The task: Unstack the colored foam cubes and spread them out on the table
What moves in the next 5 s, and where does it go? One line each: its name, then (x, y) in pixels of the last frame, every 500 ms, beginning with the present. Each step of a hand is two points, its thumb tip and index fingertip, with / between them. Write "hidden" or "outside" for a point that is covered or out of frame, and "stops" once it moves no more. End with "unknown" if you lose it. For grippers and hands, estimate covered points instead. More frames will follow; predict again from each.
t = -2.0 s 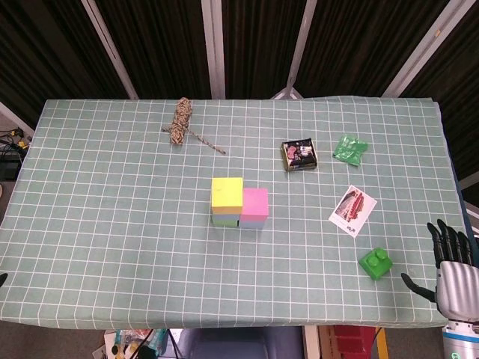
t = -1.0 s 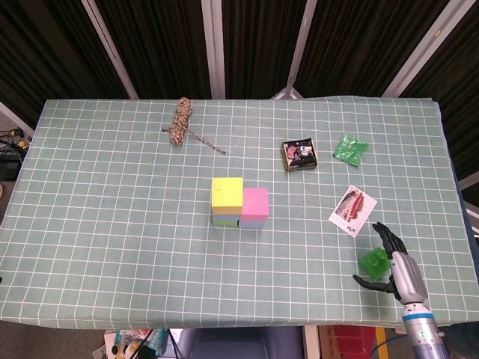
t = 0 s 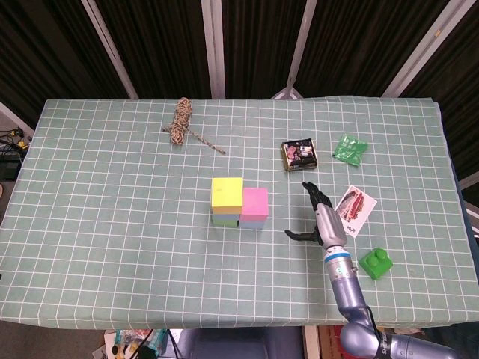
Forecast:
pink foam cube: (254, 204) (254, 204) (254, 204) (254, 204) (281, 194) (327, 185) (352, 189) (361, 191) stops
right robot hand: (286, 231)/(303, 184) (268, 224)/(285, 177) (252, 223)/(270, 175) (249, 218)/(260, 187) (276, 208)/(289, 178) (321, 199)/(337, 169) (335, 213)/(351, 176) (317, 239)/(331, 192) (298, 259)/(308, 210) (277, 243)/(290, 195) (256, 237)/(269, 192)

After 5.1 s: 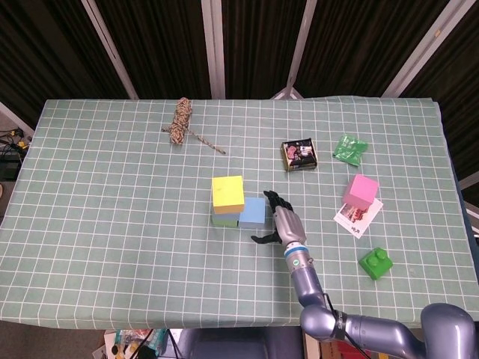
blue foam cube: (252, 213) (257, 209) (266, 203) (295, 217) (311, 231) (316, 233) stops
right robot hand: (251, 237)/(264, 192) (254, 225)/(267, 185) (263, 218)/(274, 187) (295, 231)/(302, 201) (311, 244)/(319, 208) (310, 242)/(319, 193) (269, 214)/(285, 160) (237, 208)/(249, 152) (222, 207)/(226, 147) (213, 209)/(212, 152) (215, 207)/(215, 156)

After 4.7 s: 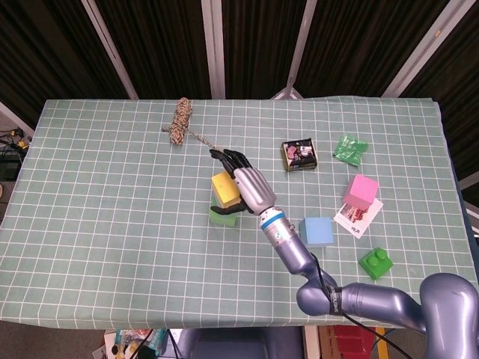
yellow foam cube: (231, 188) (234, 187) (237, 185) (238, 181) (252, 172) (274, 164) (272, 170) (262, 181) (266, 190) stops
right robot hand: (211, 208)/(211, 154) (217, 206)/(218, 157) (223, 204)/(225, 156) (223, 199)/(228, 160) (237, 188)/(245, 154) (257, 179)/(267, 148) (263, 185)/(271, 146) (266, 199)/(266, 148) (269, 215)/(262, 161) (251, 222)/(241, 168) (241, 219)/(230, 167)

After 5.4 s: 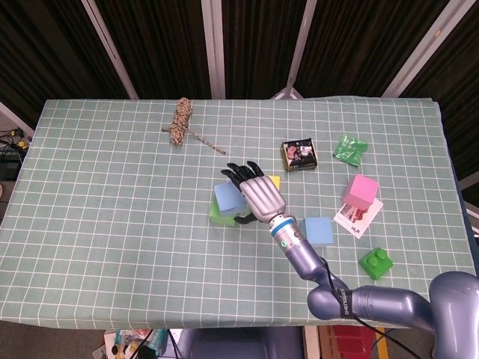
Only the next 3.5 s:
blue foam cube: (231, 198) (231, 198) (236, 199) (257, 224) (275, 255) (278, 262) stops
right robot hand: (235, 218)/(222, 171) (232, 216)/(220, 178) (234, 215)/(229, 182) (255, 241)/(251, 206) (274, 271)/(267, 237) (274, 278)/(266, 242) (275, 273)/(268, 227) (311, 266)/(312, 213)

